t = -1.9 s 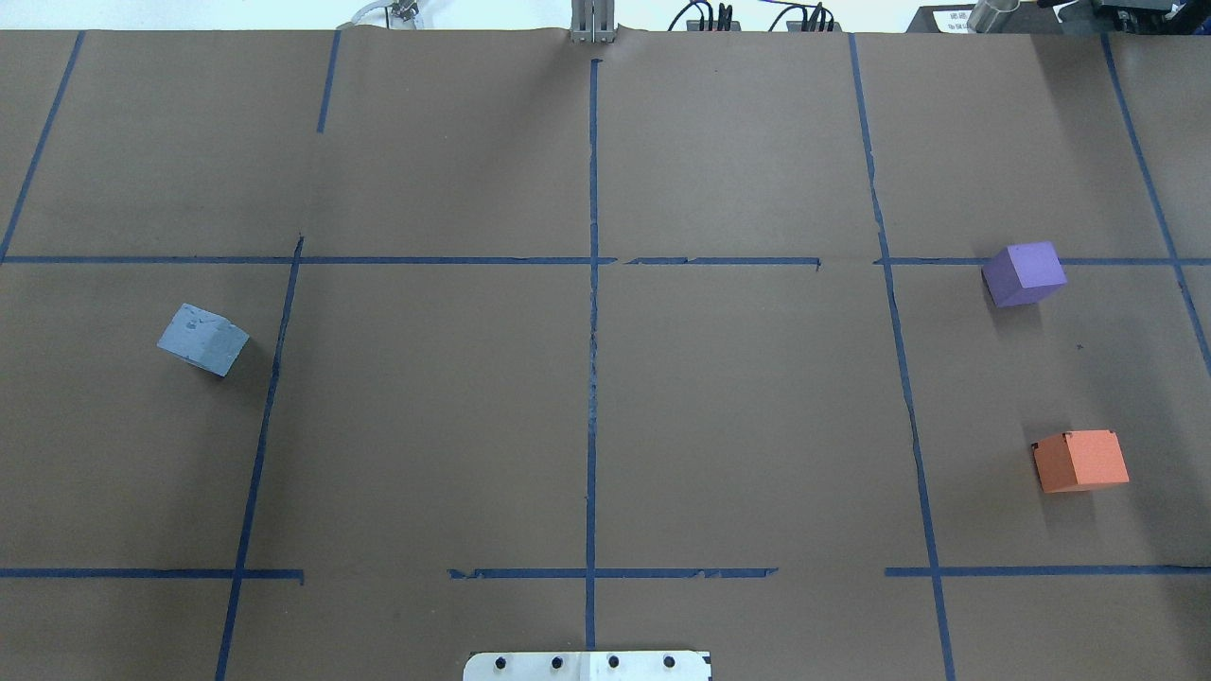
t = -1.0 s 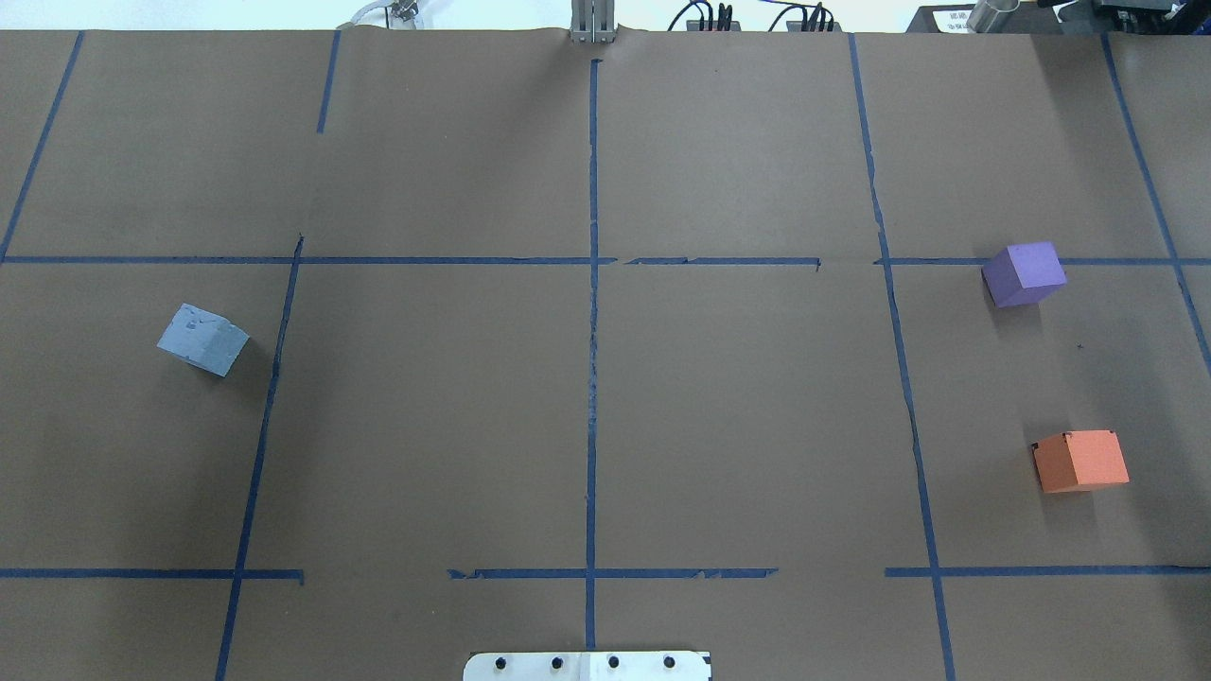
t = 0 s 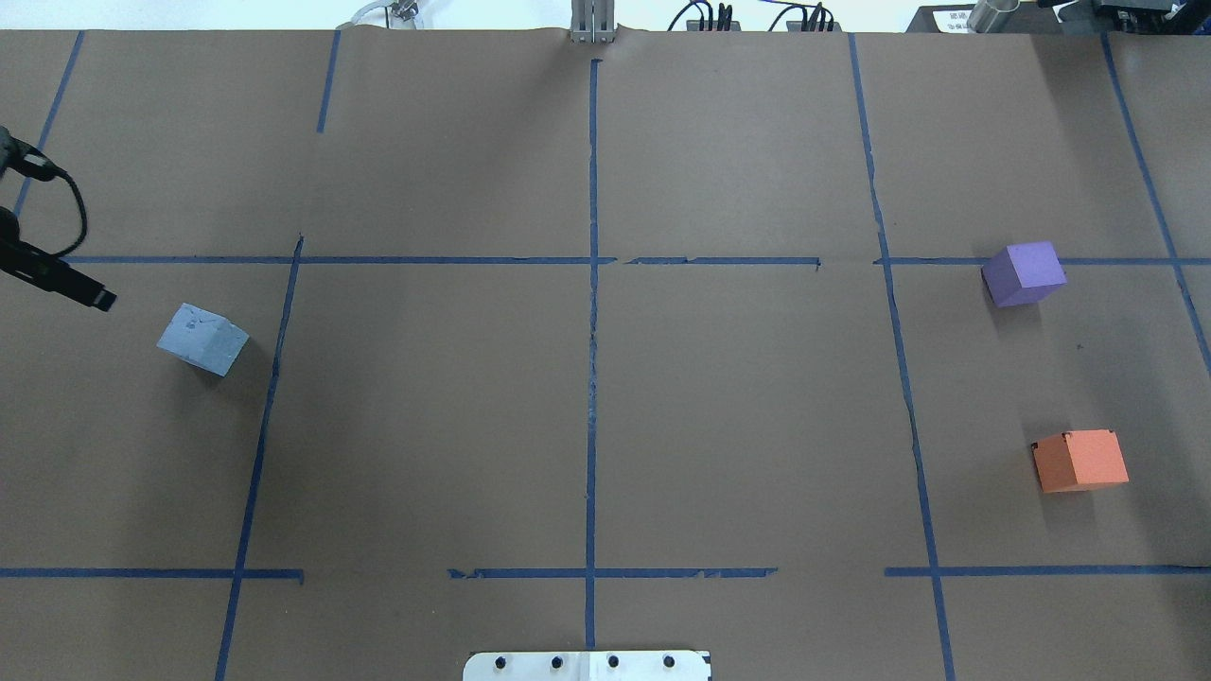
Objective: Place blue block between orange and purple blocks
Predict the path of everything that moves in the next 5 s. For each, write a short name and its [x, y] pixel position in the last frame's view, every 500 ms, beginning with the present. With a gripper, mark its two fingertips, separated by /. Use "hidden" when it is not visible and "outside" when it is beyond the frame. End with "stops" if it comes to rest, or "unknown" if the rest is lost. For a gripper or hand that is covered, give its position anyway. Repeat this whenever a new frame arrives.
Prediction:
light blue block: [202, 339] [207, 339] [212, 339] [245, 306] [406, 306] [557, 345] [583, 358] stops
robot's left gripper: [103, 300]/[162, 324] [153, 335]/[213, 354] [181, 339]/[241, 356] [226, 310]/[265, 319] [381, 292]/[425, 293] [541, 353]/[585, 350] [548, 352]/[616, 347] [442, 277]/[518, 279] [229, 226]/[306, 241] [34, 199]/[113, 219] [12, 201]/[91, 221]
robot's right gripper: outside outside outside outside outside outside outside outside [1146, 276]/outside [852, 289]/[931, 289] [629, 321]/[707, 326]

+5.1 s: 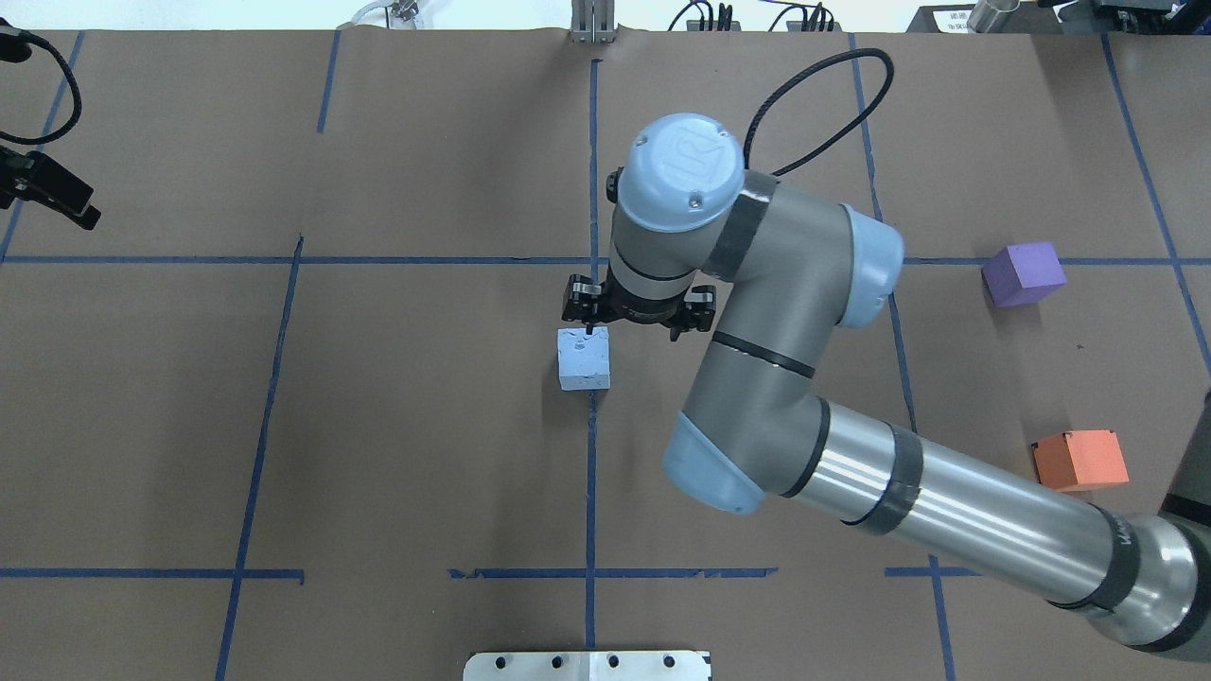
light blue block: [583, 358] [583, 358] [583, 358] [585, 355] [602, 340] [801, 326] [1001, 312] [1050, 339] [1071, 359] [1056, 365] [1056, 365]
robot's right gripper: [597, 325]/[673, 331] [552, 333]/[625, 337] [551, 350]/[620, 351] [556, 356]/[621, 356] [585, 338]/[629, 338] [758, 290]/[803, 286] [969, 311]/[1014, 307] [1048, 354]/[1092, 351] [1044, 357]/[1089, 356] [1029, 351]/[1096, 348] [1150, 315]/outside

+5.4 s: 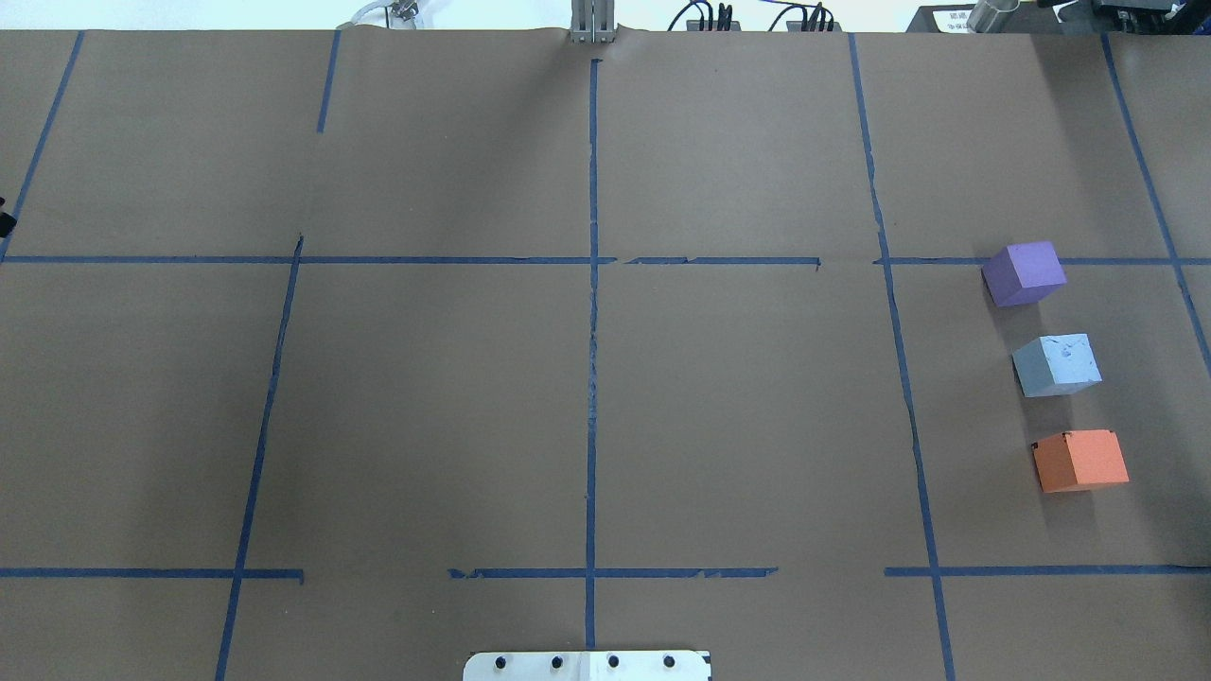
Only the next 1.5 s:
robot's left gripper: outside/[3, 230] outside outside outside

